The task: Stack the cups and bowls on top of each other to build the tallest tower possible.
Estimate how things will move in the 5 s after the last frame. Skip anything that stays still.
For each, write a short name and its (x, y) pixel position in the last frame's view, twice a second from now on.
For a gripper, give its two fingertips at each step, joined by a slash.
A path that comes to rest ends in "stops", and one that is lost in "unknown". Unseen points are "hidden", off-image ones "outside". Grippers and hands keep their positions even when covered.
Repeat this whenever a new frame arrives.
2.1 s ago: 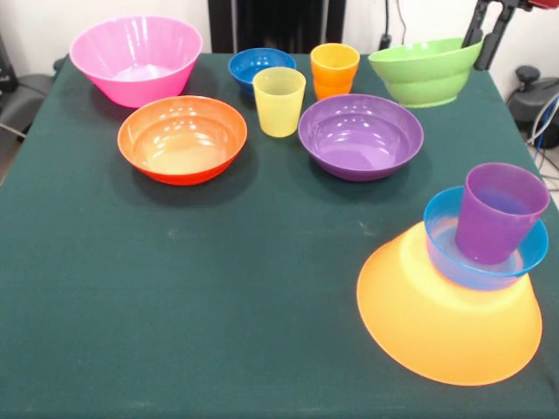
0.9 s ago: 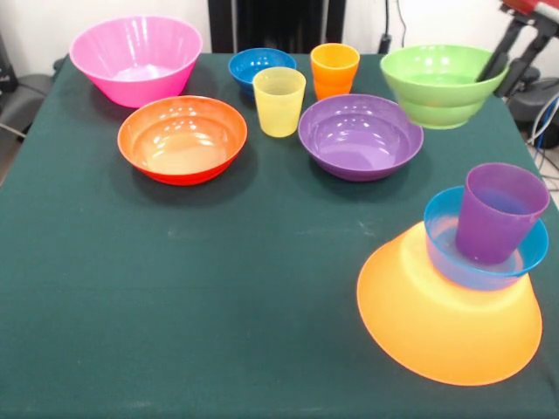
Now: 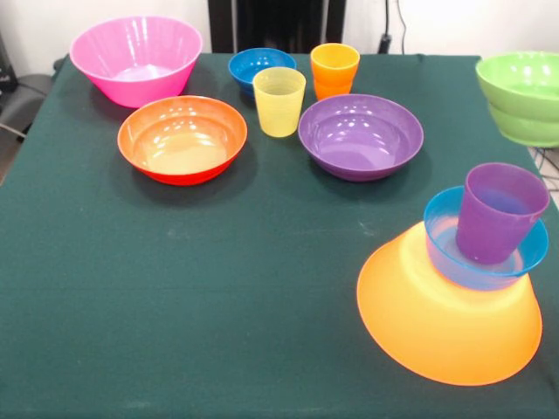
green bowl: (535, 97) (556, 157) (557, 168) (557, 155) (557, 133) (557, 111) (557, 114) (557, 134) (554, 140) (546, 144) (543, 152)

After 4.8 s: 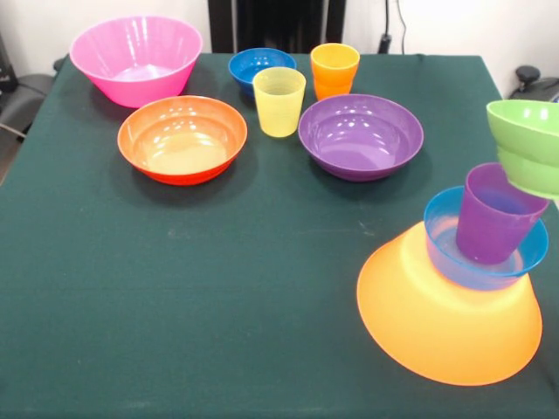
green bowl: (546, 148) (538, 157) (510, 160) (481, 159) (469, 153) (471, 150) (477, 149) (486, 149) (492, 141) (495, 136) (496, 136)
purple cup: (500, 212) (500, 212) (500, 212) (500, 212) (500, 212) (500, 212) (500, 212) (494, 210) (487, 213) stops
black two-finger gripper: outside outside (542, 158)/(557, 167) (516, 159)/(533, 167) (503, 154)/(522, 161) (505, 151)/(524, 158) (511, 152)/(529, 159) (517, 151)/(535, 158) (523, 144)/(542, 152) (527, 140)/(546, 149) (528, 141)/(547, 149)

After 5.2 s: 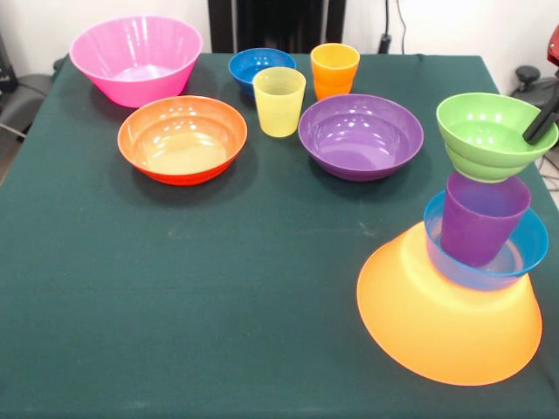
green bowl: (496, 136) (500, 139) (514, 145) (524, 150) (519, 157) (517, 157) (514, 157) (509, 156) (501, 155) (492, 162) (492, 163)
black two-finger gripper: (528, 141)/(547, 149) (533, 143)/(551, 151) (547, 147)/(557, 156) (557, 153)/(557, 162) (555, 160)/(557, 170) (553, 162)/(557, 171) (551, 162)/(557, 172) (547, 162)/(557, 171) (538, 161)/(554, 169) (526, 168)/(543, 175) (520, 170)/(542, 178)

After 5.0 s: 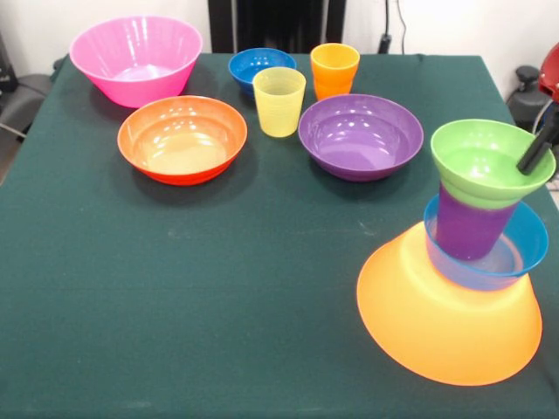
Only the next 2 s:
black two-finger gripper: (522, 170)/(542, 177) (503, 164)/(549, 182) (501, 148)/(547, 165) (508, 137)/(552, 153) (508, 127)/(549, 142)

